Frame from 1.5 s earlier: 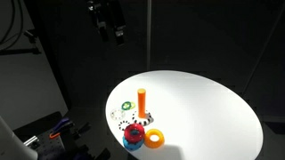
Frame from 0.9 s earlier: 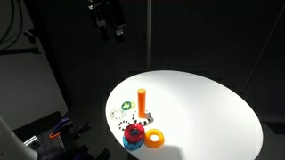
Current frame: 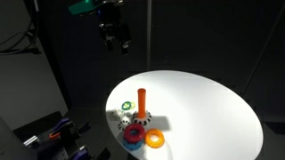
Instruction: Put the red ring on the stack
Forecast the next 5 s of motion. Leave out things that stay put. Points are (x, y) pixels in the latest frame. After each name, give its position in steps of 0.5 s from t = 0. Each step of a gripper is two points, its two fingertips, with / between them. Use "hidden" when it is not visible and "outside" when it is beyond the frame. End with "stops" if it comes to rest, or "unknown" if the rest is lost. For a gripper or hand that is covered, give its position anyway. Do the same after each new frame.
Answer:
gripper: (124, 55)/(112, 53) (129, 68)/(116, 63) (122, 78)/(109, 72) (118, 84)/(105, 79) (118, 86)/(105, 80) (118, 97)/(106, 89) (123, 109)/(110, 102) (125, 117)/(112, 111) (126, 127)/(114, 119) (130, 129)/(118, 119) (132, 131)/(120, 121)

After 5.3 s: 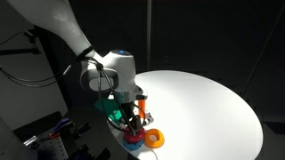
red ring: (134, 133) (133, 133) (134, 133) (134, 123) (136, 109) (140, 94) (143, 86) (144, 86) (141, 87) stops
gripper: (133, 133)/(121, 122) (131, 133)/(124, 127) (131, 131)/(126, 128) (131, 124)/(126, 120) (133, 109)/(127, 106) (136, 95)/(130, 93) (140, 86)/(134, 84) (141, 87)/(136, 85) (138, 87)/(132, 86) stops

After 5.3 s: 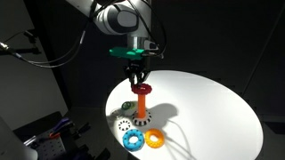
red ring: (142, 89) (143, 89) (145, 89) (145, 89) (144, 92) (144, 94) (143, 92) (142, 91) (142, 92) (142, 102) (141, 114)
gripper: (138, 89)/(133, 88) (139, 89)/(134, 88) (142, 89)/(137, 87) (142, 90)/(136, 88) (141, 91)/(134, 89) (143, 93)/(129, 88) (143, 92)/(128, 87) (142, 88)/(127, 83) (137, 88)/(122, 83) (134, 92)/(119, 87) (134, 93)/(120, 87)

